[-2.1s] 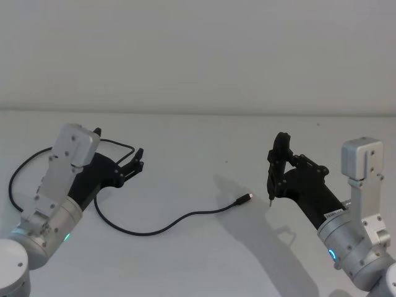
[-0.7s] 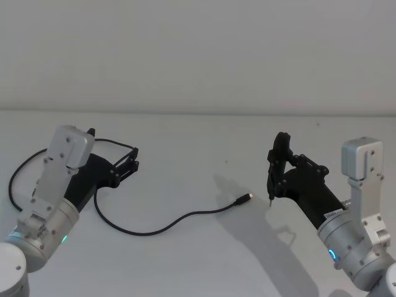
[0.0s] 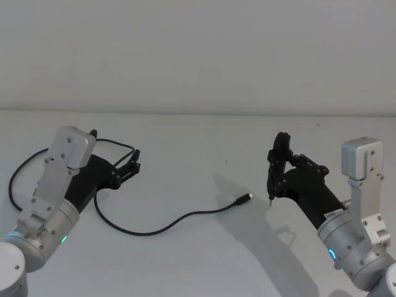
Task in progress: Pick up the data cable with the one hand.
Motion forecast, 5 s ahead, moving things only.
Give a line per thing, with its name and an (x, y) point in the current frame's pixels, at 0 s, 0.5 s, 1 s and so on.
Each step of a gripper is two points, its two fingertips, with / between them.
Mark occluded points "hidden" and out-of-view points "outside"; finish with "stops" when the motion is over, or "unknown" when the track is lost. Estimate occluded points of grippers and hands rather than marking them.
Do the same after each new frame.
robot's left gripper: (95, 129)/(136, 150) (108, 135)/(144, 160) (123, 148)/(151, 180) (139, 167)/(162, 201) (156, 175)/(177, 207) (168, 182)/(189, 214) (174, 188)/(195, 219) (177, 192)/(197, 222) (178, 196)/(196, 222) (183, 203)/(191, 215) (184, 208)/(186, 210)

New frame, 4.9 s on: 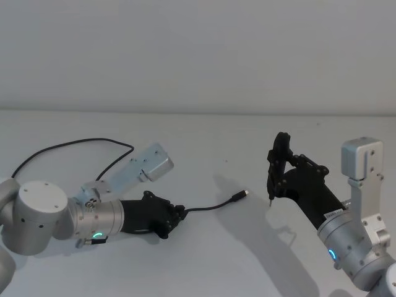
black data cable: (106, 192) (109, 189) (112, 184) (115, 181) stops
black screwdriver: (277, 165) (279, 152) (282, 136) (284, 124) (286, 122) (287, 127) (286, 131) (285, 135) (284, 137) stops
robot's left gripper: (184, 208)/(186, 211) (184, 205)/(185, 207) (192, 193)/(194, 196) (198, 189)/(199, 191) stops
robot's right gripper: (271, 150)/(283, 147) (272, 145)/(283, 141) (277, 121)/(289, 117) (279, 109)/(291, 105) (283, 109)/(295, 106) (285, 115)/(297, 112) (285, 118)/(297, 115) (282, 120)/(294, 117) (280, 121)/(292, 118) (279, 121)/(290, 118) (277, 121)/(289, 118)

